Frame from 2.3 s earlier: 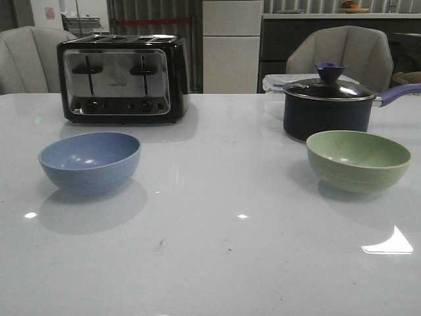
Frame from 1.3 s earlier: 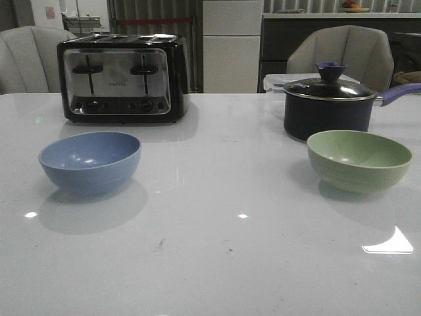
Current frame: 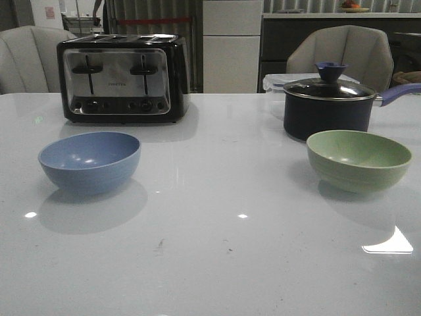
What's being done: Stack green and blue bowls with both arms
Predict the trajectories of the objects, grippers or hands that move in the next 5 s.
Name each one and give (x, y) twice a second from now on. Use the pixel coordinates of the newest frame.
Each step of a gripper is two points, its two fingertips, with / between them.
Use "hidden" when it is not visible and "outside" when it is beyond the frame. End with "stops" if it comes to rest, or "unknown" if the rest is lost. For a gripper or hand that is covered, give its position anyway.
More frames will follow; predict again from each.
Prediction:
green bowl: (359, 161) (359, 161) (359, 161) (341, 150) (318, 137) (271, 151) (217, 188) stops
robot's left gripper: outside outside outside outside outside outside outside outside outside outside outside/(34, 130)
robot's right gripper: outside outside outside (379, 162)/(415, 161) (389, 158)/(403, 158) (284, 143)/(296, 142) (244, 181)/(264, 177) (265, 101)/(291, 97) (378, 79)/(409, 71) (416, 82)/outside (416, 82)/outside

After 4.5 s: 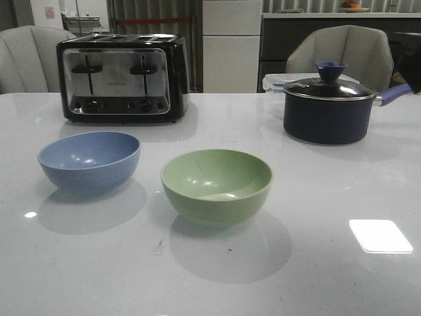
blue bowl: (89, 163) (89, 163) (89, 163) (87, 143) (133, 104) (177, 111) (201, 147) (216, 172) stops
robot's left gripper: outside outside/(36, 132) (42, 161)/(73, 164) (55, 157)/(64, 157) (75, 84)/(84, 83) (176, 113)/(185, 113) (183, 153)/(192, 154) (169, 159)/(197, 162) (114, 42)/(147, 45) outside outside

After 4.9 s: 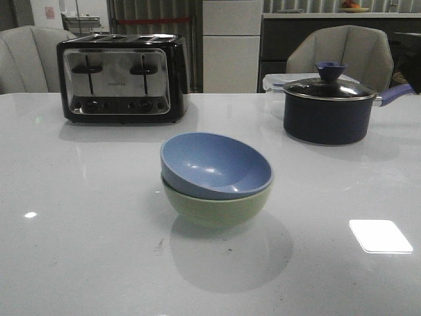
robot's right gripper: (418, 82)/outside outside outside outside outside outside outside outside outside outside outside

